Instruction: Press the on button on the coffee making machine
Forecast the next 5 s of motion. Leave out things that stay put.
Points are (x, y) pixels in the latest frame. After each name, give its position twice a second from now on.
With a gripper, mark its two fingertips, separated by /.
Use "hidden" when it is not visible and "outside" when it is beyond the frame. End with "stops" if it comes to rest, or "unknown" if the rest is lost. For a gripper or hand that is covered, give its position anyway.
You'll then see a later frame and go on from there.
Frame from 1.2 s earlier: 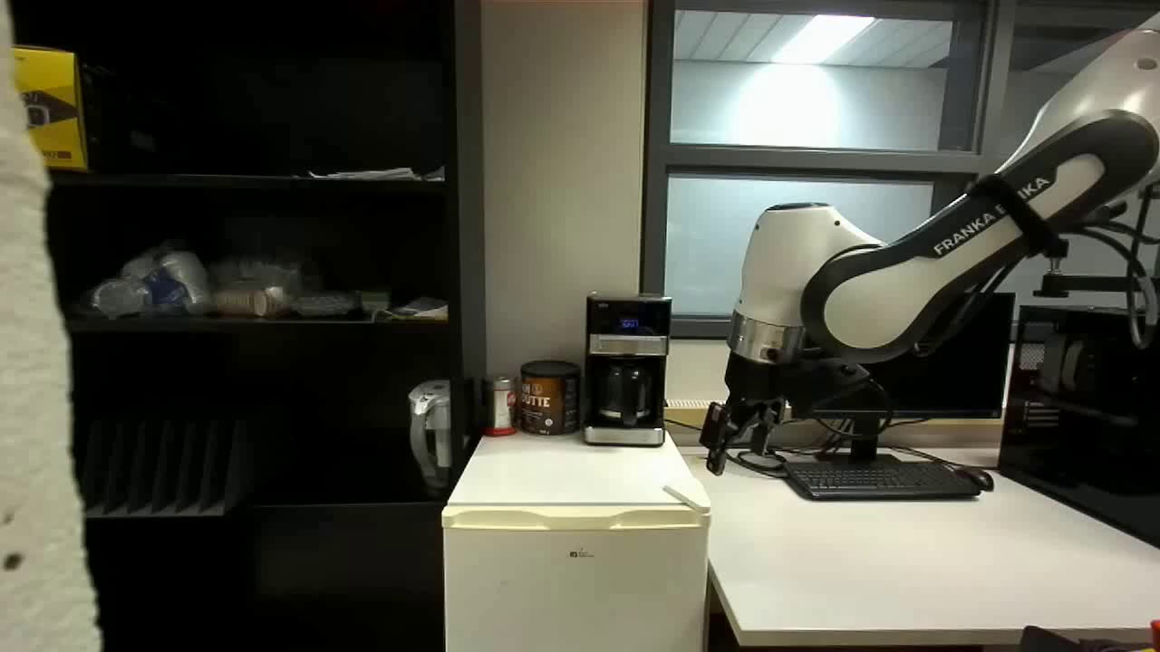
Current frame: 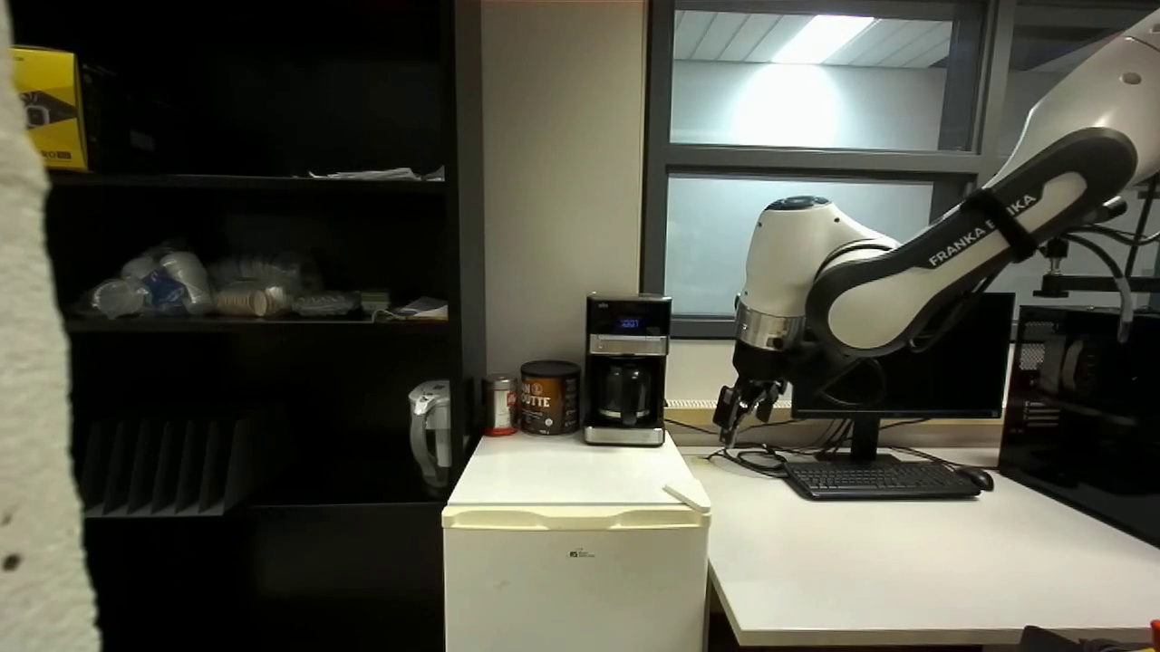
gripper: (758, 420)/(725, 443) (742, 376)/(717, 407) (712, 346)/(695, 381) (678, 326)/(665, 363) (652, 325)/(639, 362) (632, 327)/(623, 352) (617, 340)/(615, 344) (608, 342)/(608, 342) stops

